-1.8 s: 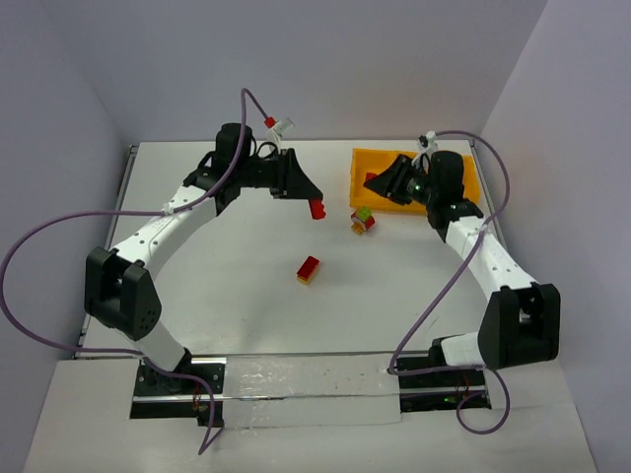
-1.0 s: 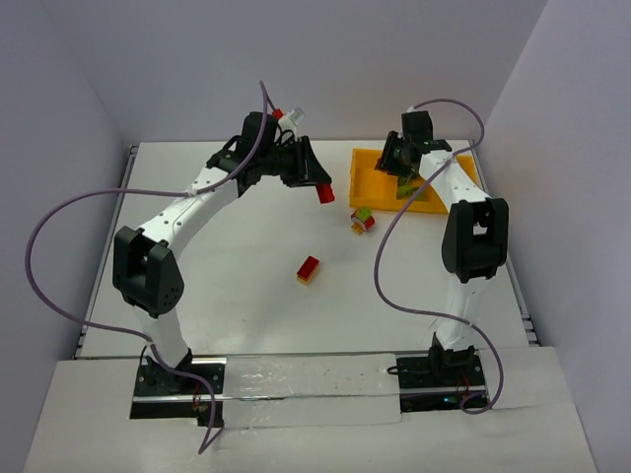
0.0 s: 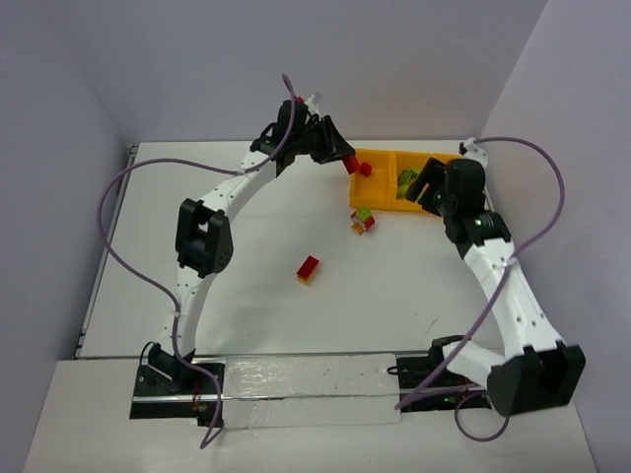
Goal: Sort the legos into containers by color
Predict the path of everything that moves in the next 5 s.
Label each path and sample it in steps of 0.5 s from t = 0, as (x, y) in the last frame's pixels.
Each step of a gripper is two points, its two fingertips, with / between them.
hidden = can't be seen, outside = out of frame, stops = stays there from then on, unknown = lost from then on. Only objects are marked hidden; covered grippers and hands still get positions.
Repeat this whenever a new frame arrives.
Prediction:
red rectangular brick: (350, 163) (357, 161) (365, 172) (368, 184) hidden hidden hidden hidden hidden (368, 184) (368, 184)
small lime green brick: (363, 214) (363, 214) (363, 214) (363, 214) (363, 214) (363, 214) hidden hidden hidden (348, 226) (346, 227)
red round brick with flower print: (363, 221) (363, 221) (363, 221) (363, 221) (363, 221) (363, 221) (364, 219) (359, 211) (348, 221) (339, 235) (336, 236)
small yellow brick: (358, 228) (358, 228) (358, 228) (358, 228) (358, 228) (358, 228) (357, 226) (351, 216) (339, 227) (329, 241) (326, 243)
robot's left gripper: (347, 155)/(354, 151) (356, 151)/(362, 147) (354, 151)/(369, 140) (343, 134)/(363, 125) (276, 179)/(305, 173) (263, 205)/(293, 199) (263, 207)/(293, 200) (263, 204)/(292, 199) (288, 200)/(306, 199) (312, 216)/(319, 223) (325, 223)/(327, 229)
robot's right gripper: (411, 187)/(433, 197) (421, 209)/(444, 219) (415, 215)/(439, 224) (399, 221)/(424, 226) (362, 209)/(388, 205) (356, 221)/(378, 211) (359, 216)/(373, 210) (357, 213)/(367, 210) (350, 213)/(359, 211) (345, 228)/(349, 225) (344, 229)/(346, 227)

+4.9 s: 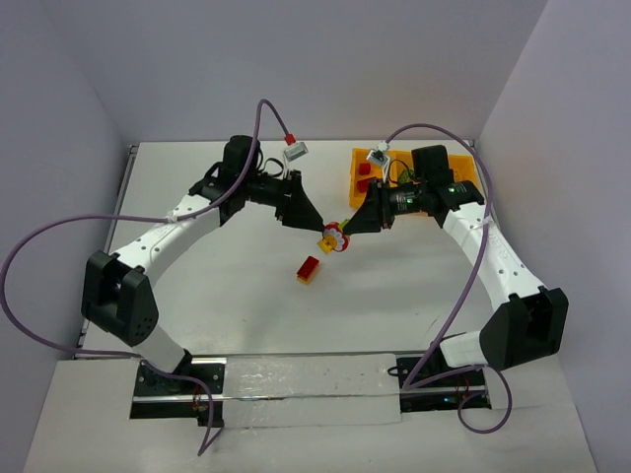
small lime green brick: (346, 227) (346, 226) (357, 216) hidden (404, 174) (404, 172) hidden (405, 170) stops
red round brick with flower print: (336, 236) (336, 236) (336, 236) (329, 226) (320, 213) (316, 202) (310, 185) (307, 180) stops
small yellow brick: (326, 243) (327, 243) (327, 243) (322, 233) (313, 221) (309, 210) (305, 194) (303, 190) (301, 188) (301, 188) (308, 206)
robot's left gripper: (323, 221)/(325, 227) (330, 230)/(331, 234) (331, 229)/(332, 231) (322, 221)/(325, 221) (309, 210)/(315, 210) (305, 197)/(312, 197) (297, 183)/(306, 180) stops
robot's right gripper: (344, 229)/(347, 227) (343, 229)/(346, 226) (347, 223)/(352, 221) (387, 189)/(397, 191) (408, 168)/(418, 172) (407, 156)/(427, 164) (348, 189)/(370, 187) (308, 205)/(330, 209) (301, 190)/(321, 194) (301, 188)/(311, 191) (308, 206)/(318, 206)

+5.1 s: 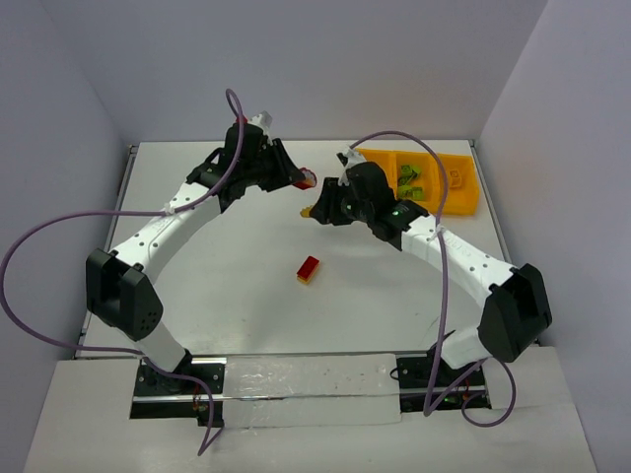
red round brick with flower print: (305, 178) (308, 180) (319, 183) (330, 186) (360, 161) (366, 156) (366, 174) stops
small yellow brick: (311, 212) hidden hidden (453, 195) (453, 195) (453, 195) hidden hidden (453, 195) stops
robot's left gripper: (294, 180)/(303, 177) (297, 181)/(306, 178) (309, 186)/(317, 184) (320, 185)/(329, 183) (348, 160)/(356, 159) (358, 155)/(365, 154) (352, 156)/(374, 152) (324, 147)/(351, 146) (264, 235)/(294, 237) (287, 264)/(314, 274) (296, 268)/(312, 275)
robot's right gripper: (312, 212)/(322, 212) (423, 199)/(433, 204) (461, 181)/(470, 188) (451, 165)/(471, 182) (446, 161)/(468, 179) (443, 191)/(466, 210) (438, 197)/(461, 215) (416, 194)/(441, 207) (340, 238)/(366, 240) (376, 232)/(401, 241) (376, 235)/(401, 244)

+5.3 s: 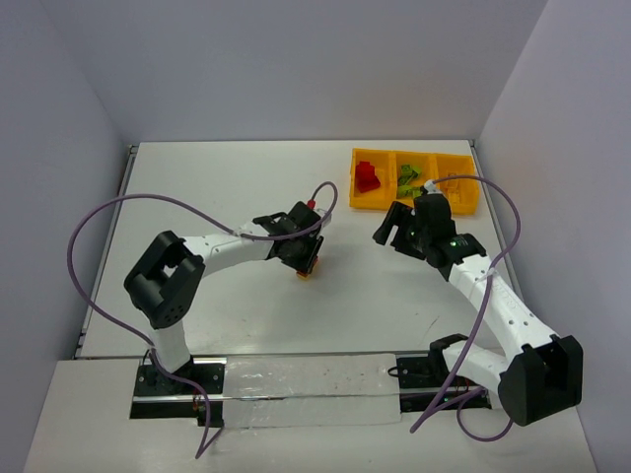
red curved brick: (307, 265) (321, 230) (326, 207) (328, 211) (321, 201) (323, 189) (340, 172) (358, 167) (365, 172) stops
long yellow plate: (308, 270) (326, 235) (335, 213) (338, 217) (347, 215) (406, 205) (454, 186) (458, 184) (457, 189) (457, 190) (461, 193)
robot's left gripper: (302, 267)/(310, 271) (316, 232)/(323, 233) (328, 214)/(330, 215) (330, 216)/(331, 217) (327, 214)/(329, 214) (319, 197)/(322, 197) (337, 181)/(343, 180) (358, 170)/(364, 168) (361, 170)/(367, 167) (359, 164)/(376, 157) (343, 127)/(364, 125)
robot's right gripper: (375, 236)/(400, 245) (352, 231)/(372, 236) (340, 215)/(350, 214) (339, 207)/(341, 205) (341, 207)/(342, 206) (402, 199)/(412, 204) (465, 174)/(474, 181) (457, 160)/(476, 175) (456, 155)/(478, 172) (456, 152)/(478, 170) (458, 154)/(485, 175)

